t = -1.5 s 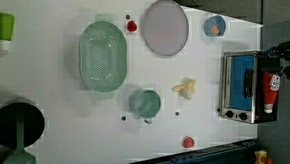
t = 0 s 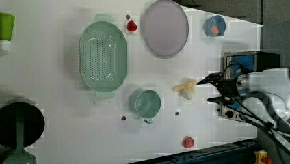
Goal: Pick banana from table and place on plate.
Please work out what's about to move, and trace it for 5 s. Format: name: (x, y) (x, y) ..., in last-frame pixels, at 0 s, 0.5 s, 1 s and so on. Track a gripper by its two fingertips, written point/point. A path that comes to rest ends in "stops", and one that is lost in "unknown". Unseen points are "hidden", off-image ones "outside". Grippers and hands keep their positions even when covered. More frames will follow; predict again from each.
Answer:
peeled toy banana: (186, 88) (186, 89) (186, 90) (184, 88) (186, 85) (209, 81) (239, 58) (222, 33) (197, 31) (184, 35) (172, 40)
black robot gripper: (197, 84)/(207, 100) (190, 84)/(200, 100) (184, 85)/(193, 100) (179, 85)/(187, 92) (181, 84)/(190, 87) (203, 79)/(213, 84) (233, 54)/(245, 60) (216, 30)/(228, 36) (192, 24)/(203, 32) (181, 22)/(193, 35) (175, 21)/(185, 38)

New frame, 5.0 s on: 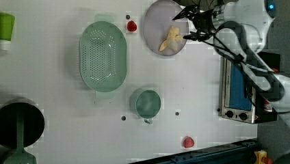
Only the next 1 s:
black robot gripper: (172, 19)/(183, 37) (205, 34)/(217, 54) (264, 46)/(273, 72)

